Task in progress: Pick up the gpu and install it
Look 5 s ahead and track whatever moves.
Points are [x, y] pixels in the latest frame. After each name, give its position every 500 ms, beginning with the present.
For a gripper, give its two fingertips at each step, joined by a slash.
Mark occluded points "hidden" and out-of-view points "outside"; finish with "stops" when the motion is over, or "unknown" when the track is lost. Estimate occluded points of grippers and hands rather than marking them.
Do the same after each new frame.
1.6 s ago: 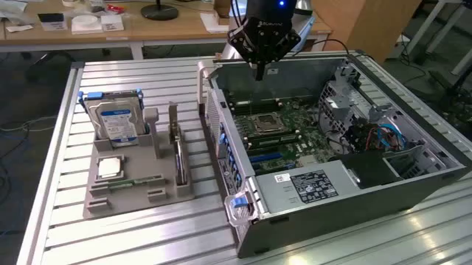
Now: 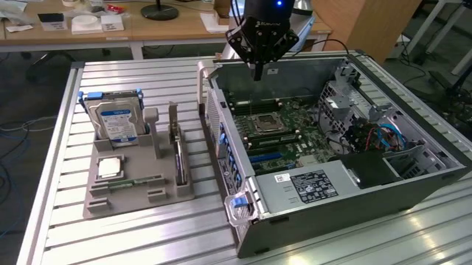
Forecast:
gripper: [256, 78]/[255, 78] [250, 78]/[250, 78] [243, 79]/[242, 79] [235, 80]/[234, 80] [227, 81]/[226, 81] [218, 82]/[217, 82] [209, 83]/[208, 83] [202, 84]/[201, 84] [195, 85]/[194, 85] [189, 86]/[189, 86] [183, 87]/[183, 87]

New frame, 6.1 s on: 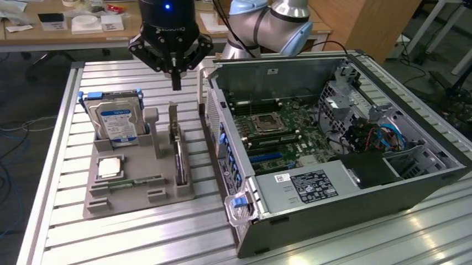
gripper: [177, 88]/[176, 88] [176, 90]/[176, 90] [177, 95]/[176, 95] [177, 100]/[177, 100] [178, 105]/[177, 105] [178, 110]/[177, 110] [178, 115]/[178, 115] stops

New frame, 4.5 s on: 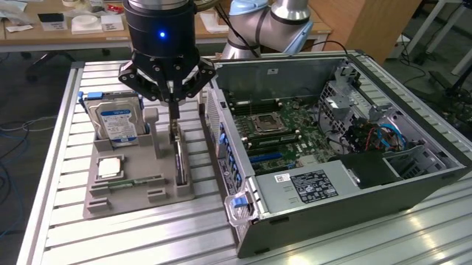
gripper: [175, 116]/[175, 116] [175, 116]/[175, 116] [176, 116]/[173, 116] [182, 115]/[167, 116] [186, 114]/[162, 116] [186, 114]/[162, 116] [187, 116]/[163, 118] [187, 120]/[163, 122] [187, 124]/[164, 126] stops

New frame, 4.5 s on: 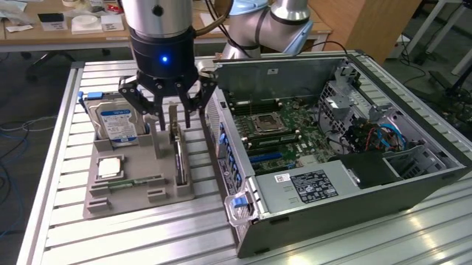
gripper: [187, 125]/[164, 127] [186, 125]/[164, 127] [186, 127]/[164, 129] [186, 130]/[165, 132] [186, 133]/[165, 135] [186, 135]/[166, 137] [186, 138]/[166, 140] [186, 141]/[166, 143] [186, 144]/[167, 146] [186, 146]/[167, 148] [186, 148]/[167, 150]

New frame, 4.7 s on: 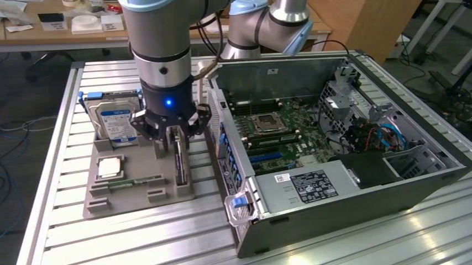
gripper: [186, 147]/[167, 149] [186, 148]/[167, 150] [186, 150]/[168, 152] [186, 151]/[168, 153] [187, 152]/[168, 154] [187, 154]/[168, 156] stops

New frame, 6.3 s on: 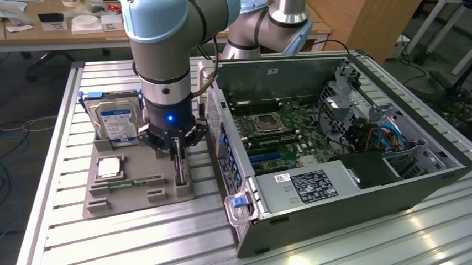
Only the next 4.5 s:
graphics card: [178, 146] [178, 146] [178, 146] [178, 146] [178, 144] [177, 141] [176, 138] [176, 135] [175, 129] [174, 121]
gripper: [182, 157]/[174, 157] [182, 157]/[174, 157] [182, 156]/[174, 158] [182, 156]/[174, 158] [181, 155]/[173, 157] [181, 153]/[173, 154] [181, 148]/[173, 149] [180, 144]/[172, 145] [180, 138]/[171, 139] [180, 132]/[171, 133]

